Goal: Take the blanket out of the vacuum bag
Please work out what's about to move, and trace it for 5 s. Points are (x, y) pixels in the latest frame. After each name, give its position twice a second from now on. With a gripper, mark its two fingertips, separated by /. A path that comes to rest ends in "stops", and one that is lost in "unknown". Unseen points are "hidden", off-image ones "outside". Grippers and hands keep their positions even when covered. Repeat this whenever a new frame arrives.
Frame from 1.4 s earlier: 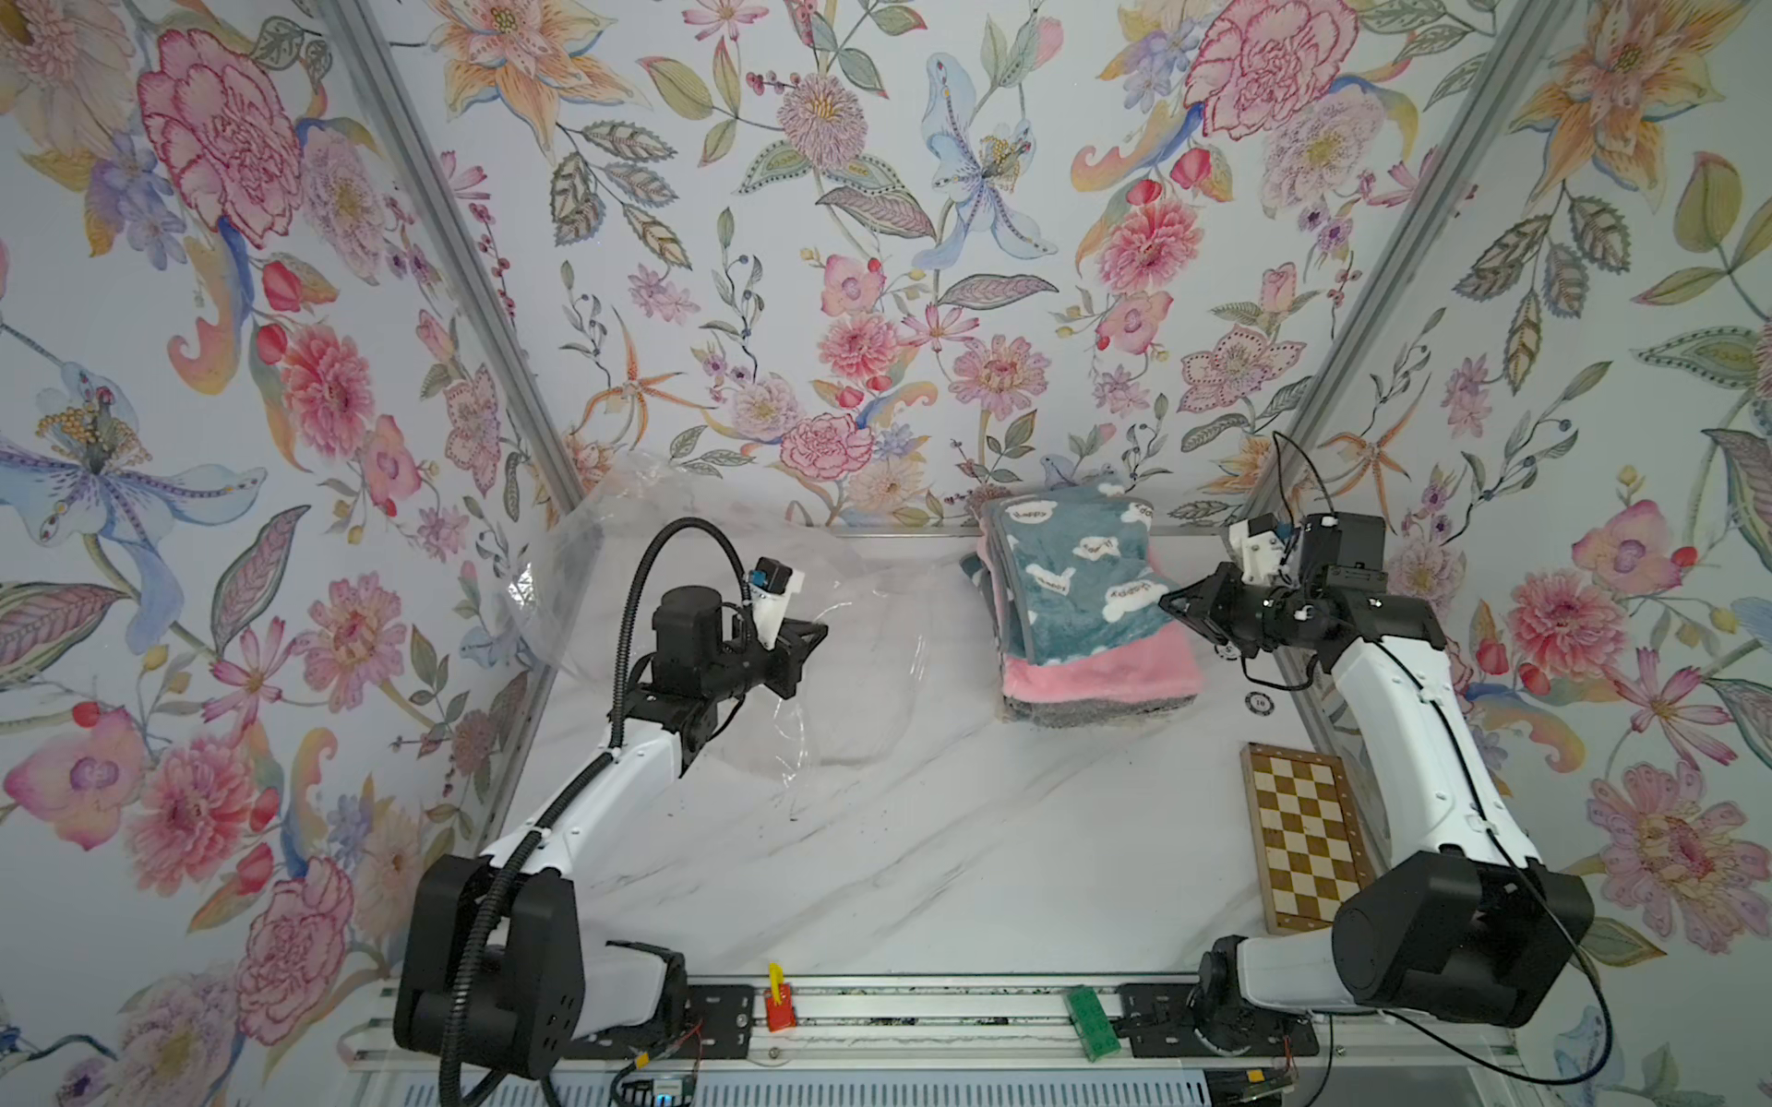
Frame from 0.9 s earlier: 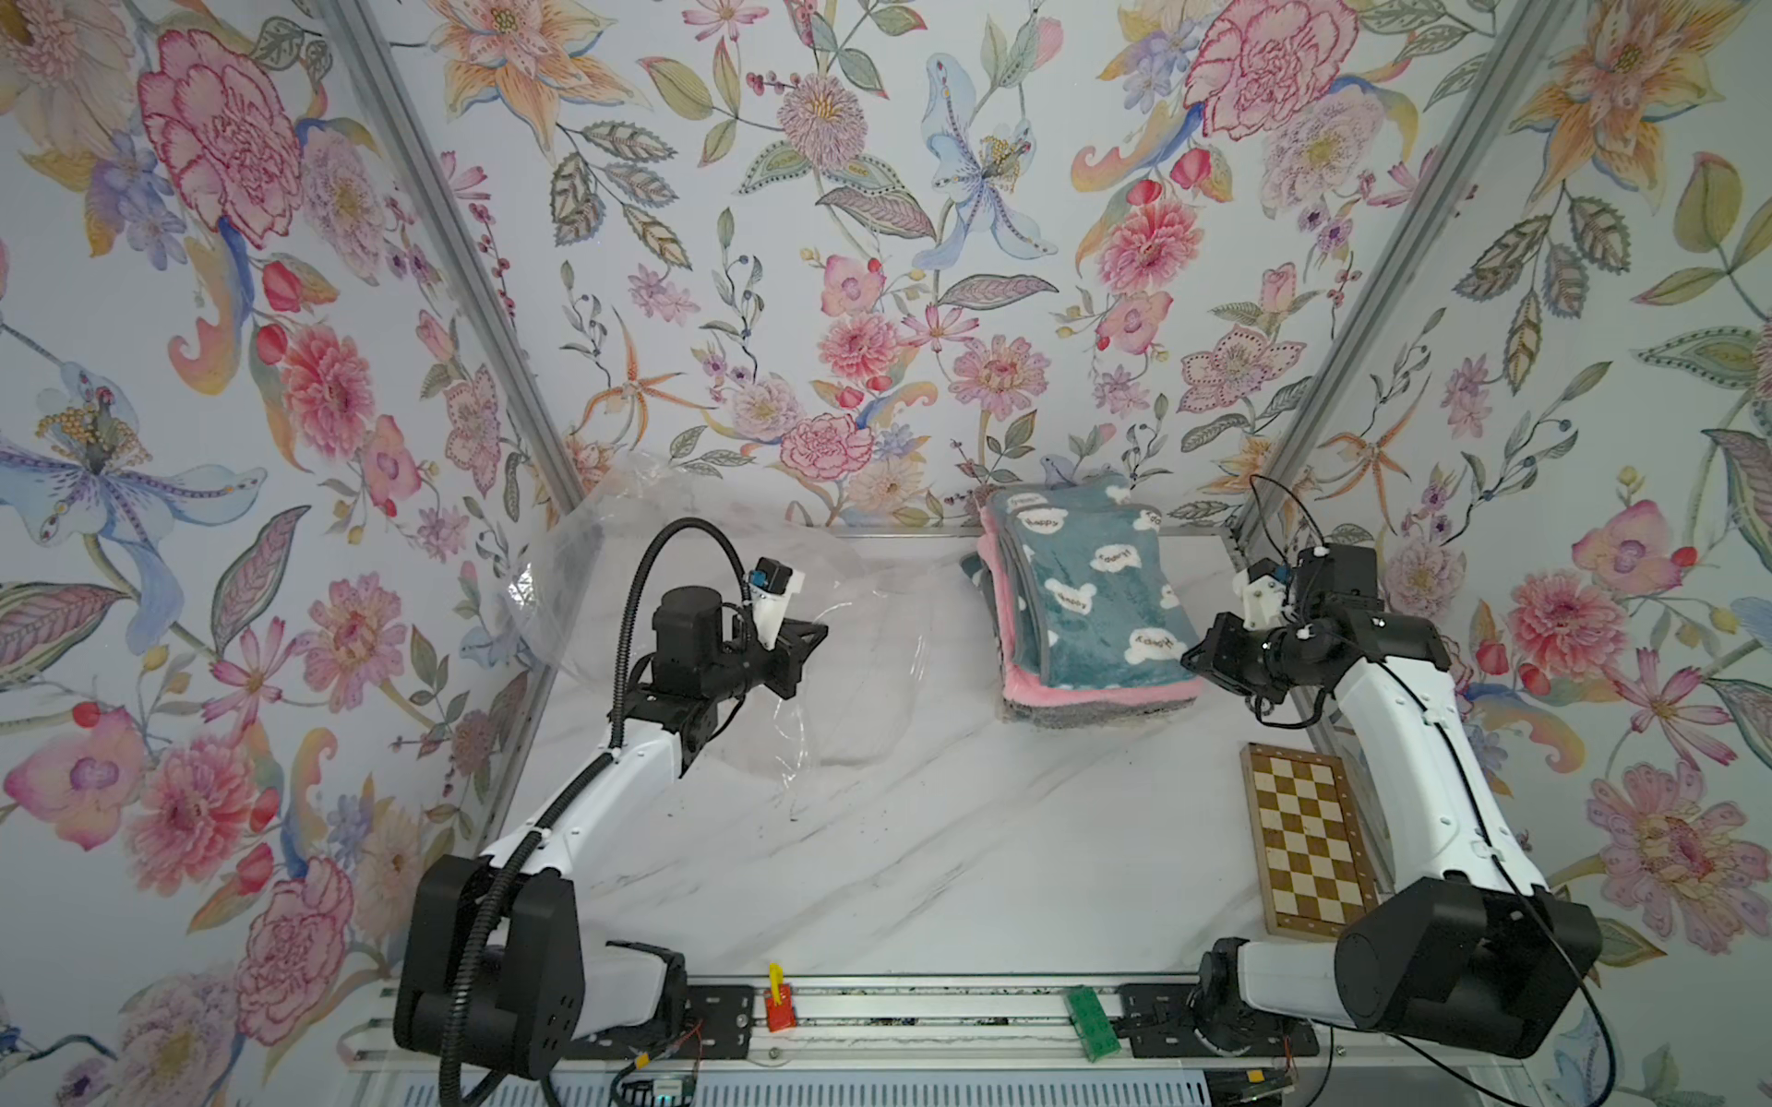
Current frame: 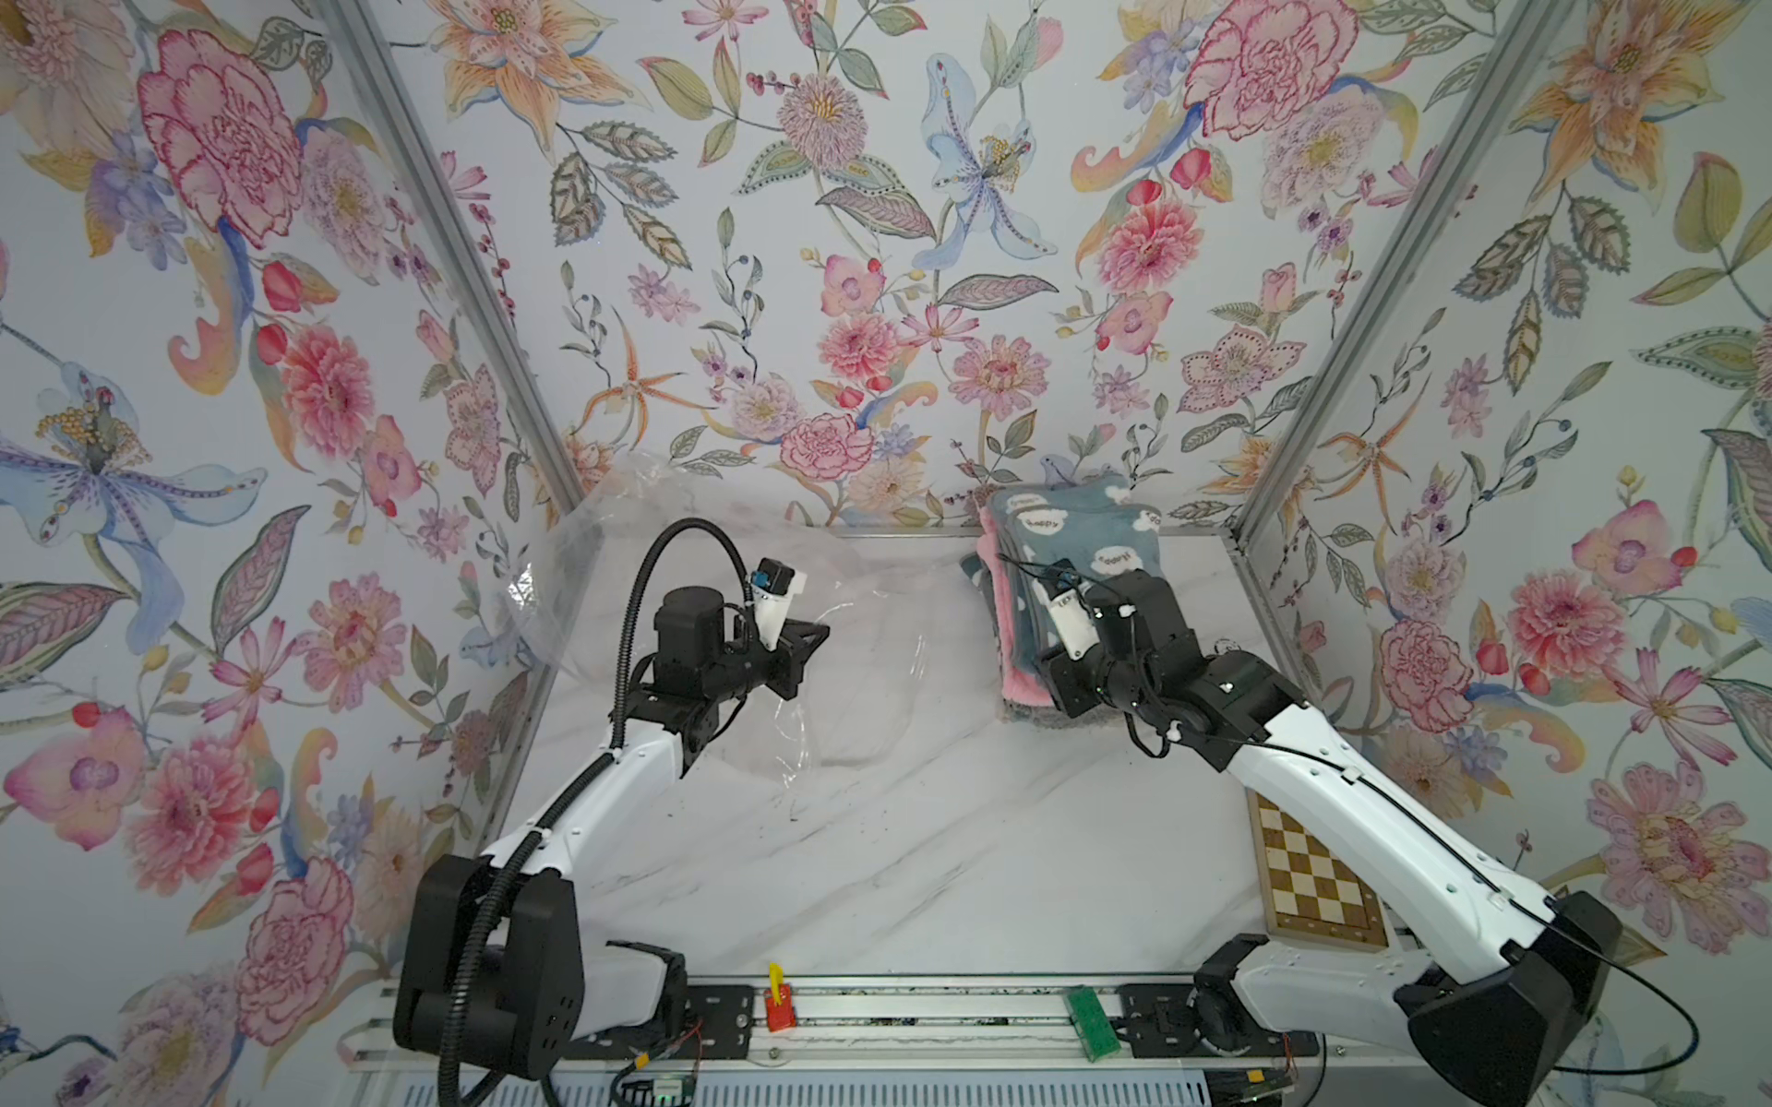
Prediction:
clear plastic vacuum bag: (723, 620) (723, 620) (723, 620) (723, 620) (723, 620) (723, 620) (723, 620) (721, 612) (715, 593) (715, 574) (717, 576)
robot's left gripper: (829, 632)/(829, 632) (829, 632)/(829, 632) (829, 632)/(829, 632) (829, 632)/(829, 632) (829, 635)/(829, 635) (830, 635)/(830, 635) (831, 636)/(831, 636) (841, 629)/(841, 629) (855, 598)/(855, 598) (874, 530)/(878, 530) (848, 500)/(903, 520)
robot's right gripper: (1038, 660)/(1076, 640) (998, 663)/(1025, 643) (1018, 655)/(1020, 654) (1022, 632)/(1024, 631) (993, 689)/(1015, 669) (1036, 643)/(1059, 637) (1039, 608)/(1062, 605) (1102, 533)/(1120, 536) (1110, 523)/(1127, 528) (1142, 523)/(1184, 527) (1074, 656)/(1140, 656)

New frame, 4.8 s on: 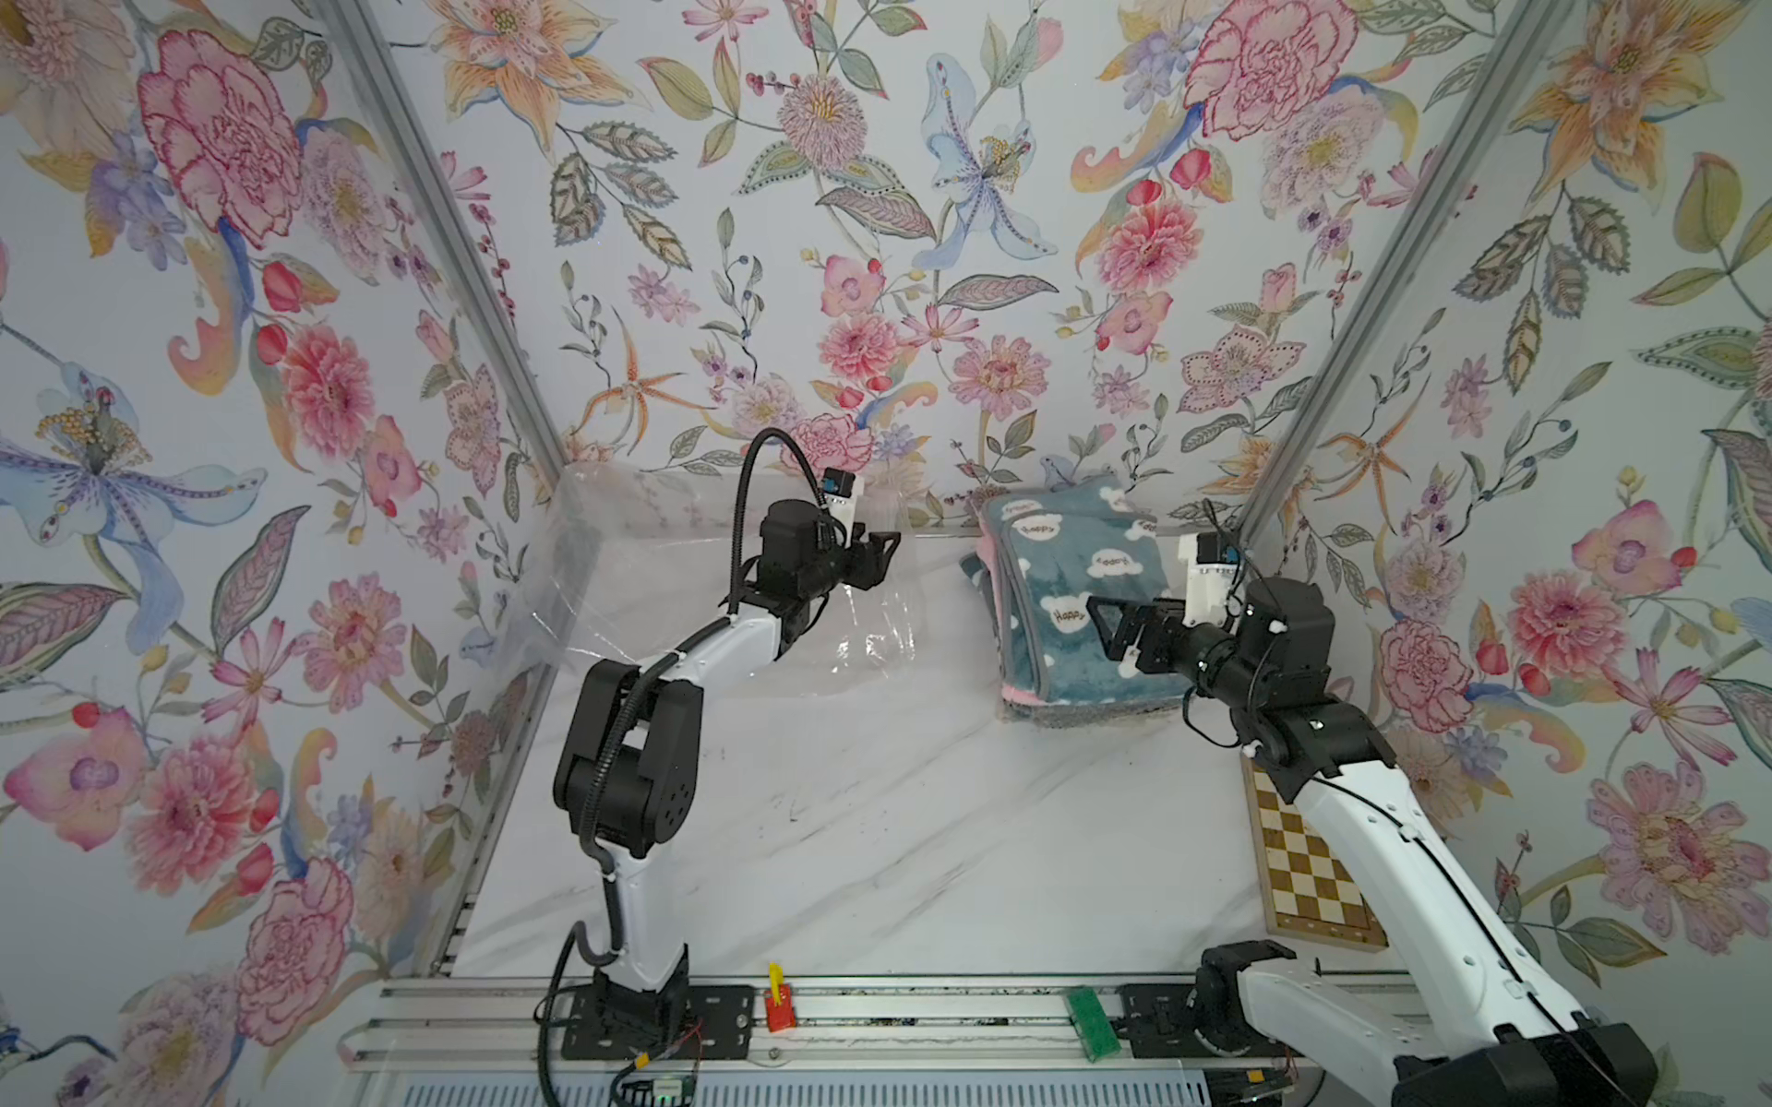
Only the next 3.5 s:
robot's left gripper: (867, 526)/(899, 535) (819, 512)/(881, 536) (773, 615)/(838, 631) (769, 635)/(835, 650) (732, 633)/(804, 643) (643, 699)/(716, 684) (627, 723)/(698, 714) (643, 685)/(715, 682)
robot's right gripper: (1092, 598)/(1152, 600) (1064, 721)/(1133, 723) (1054, 748)/(1122, 753) (1066, 705)/(1130, 711) (1081, 689)/(1149, 696) (1147, 723)/(1216, 743) (1150, 708)/(1217, 720) (1124, 676)/(1194, 676)

